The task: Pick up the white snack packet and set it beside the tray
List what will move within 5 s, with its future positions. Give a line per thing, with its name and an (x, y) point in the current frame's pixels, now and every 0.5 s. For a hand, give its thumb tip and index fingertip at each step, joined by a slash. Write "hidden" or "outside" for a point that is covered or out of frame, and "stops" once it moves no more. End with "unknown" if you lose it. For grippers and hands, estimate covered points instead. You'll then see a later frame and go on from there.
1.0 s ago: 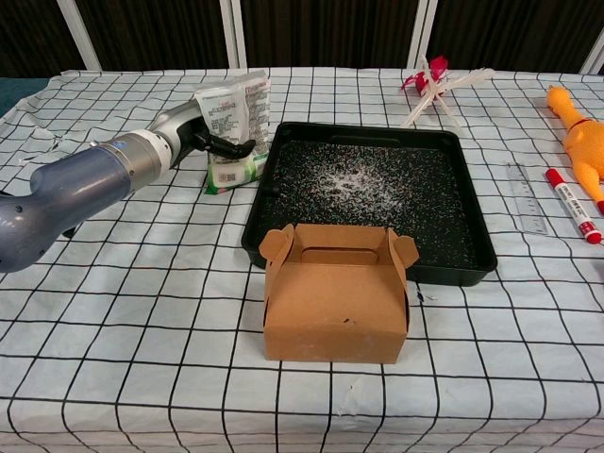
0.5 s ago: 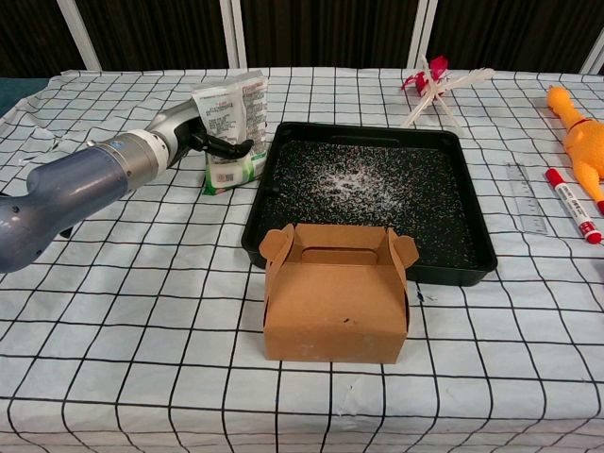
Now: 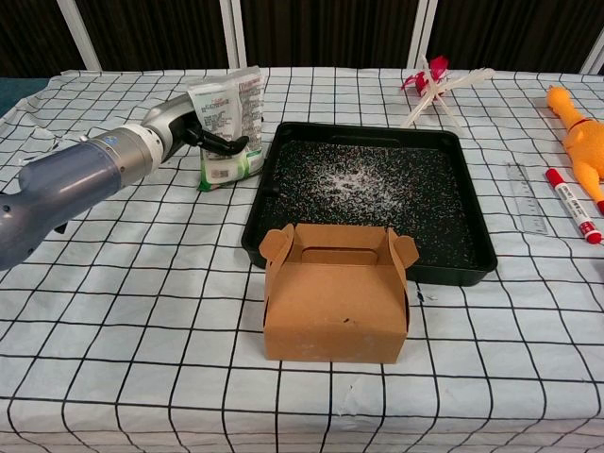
white and green snack packet: (229, 128) (197, 93) (238, 74) (271, 68) (277, 76) (277, 82) (282, 82) (288, 85) (298, 86) (297, 76) (286, 50)
five-fingered robot hand: (247, 139)/(251, 109) (216, 108)/(222, 76) (248, 93)/(265, 65) (280, 89)/(297, 65) (282, 93)/(304, 77) (282, 99)/(305, 83) (285, 99)/(310, 86) (288, 102)/(314, 91) (299, 104)/(325, 92) (305, 93)/(326, 76) (299, 68)/(313, 43)

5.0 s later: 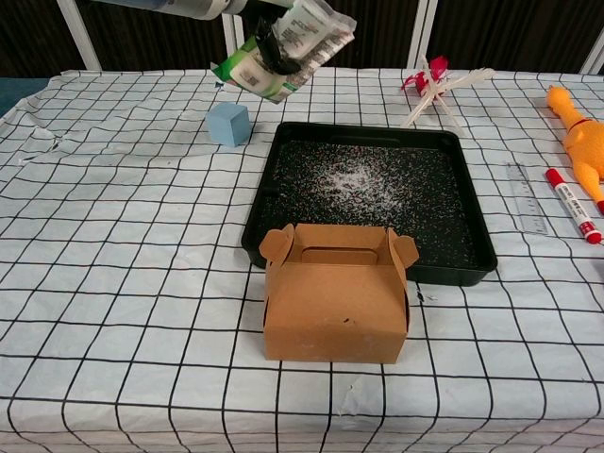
white and green snack packet: (286, 50) (231, 26) (214, 58) (226, 91) (243, 115) (246, 126) (243, 130) (240, 133) stops
five-fingered robot hand: (299, 68)/(313, 43) (250, 41)/(258, 12) (234, 63)/(238, 37) (243, 95)/(246, 70) (261, 118)/(262, 94) (264, 129)/(266, 105) (261, 134)/(263, 109) (259, 143)/(267, 112) (252, 146)/(263, 109) (234, 149)/(248, 107) (196, 157)/(210, 112)

